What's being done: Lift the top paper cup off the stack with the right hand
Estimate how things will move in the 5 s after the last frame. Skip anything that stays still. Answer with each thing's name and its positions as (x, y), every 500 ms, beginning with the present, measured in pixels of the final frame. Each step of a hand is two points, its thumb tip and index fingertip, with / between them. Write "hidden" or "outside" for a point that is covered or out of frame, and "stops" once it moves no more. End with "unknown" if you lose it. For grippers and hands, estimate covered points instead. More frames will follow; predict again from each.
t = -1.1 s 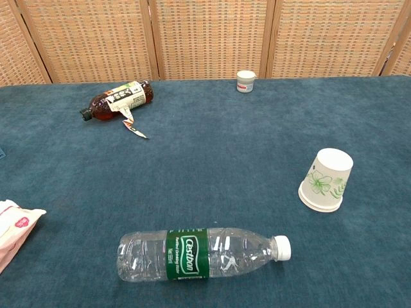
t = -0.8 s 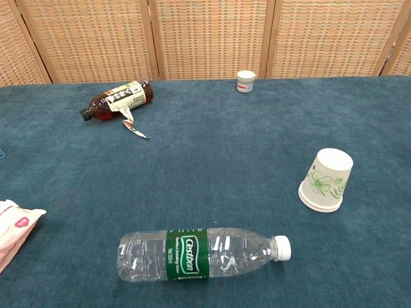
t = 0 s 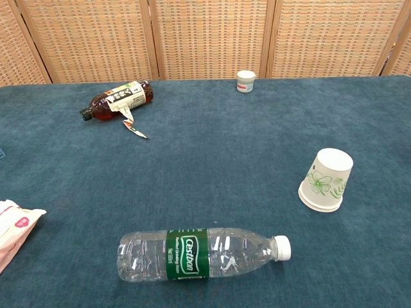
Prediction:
white paper cup with green flower print: (326, 179) (326, 179) (326, 179) (326, 179) (326, 179) (326, 179) (326, 179) (326, 179) (326, 177) (329, 156) (345, 111)
silver and black robot hand: outside outside (406, 157)/(350, 90) (352, 173)/(306, 122) (331, 176)/(295, 139) (339, 174)/(306, 142) (343, 176)/(313, 146) (342, 176)/(318, 151) (340, 172)/(319, 151) (343, 150)/(322, 129) (361, 103)/(337, 81)

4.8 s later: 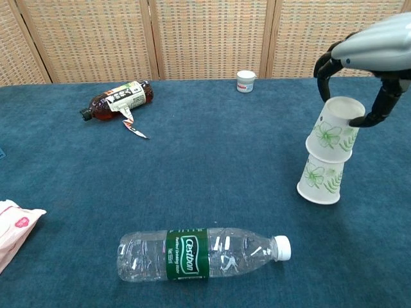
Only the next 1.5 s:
white paper cup with green flower print: (335, 130) (361, 98) (384, 132) (383, 162)
silver and black robot hand: (351, 123)/(328, 102) (377, 89)/(354, 68) (399, 124)/(379, 105) (399, 155)/(378, 135)

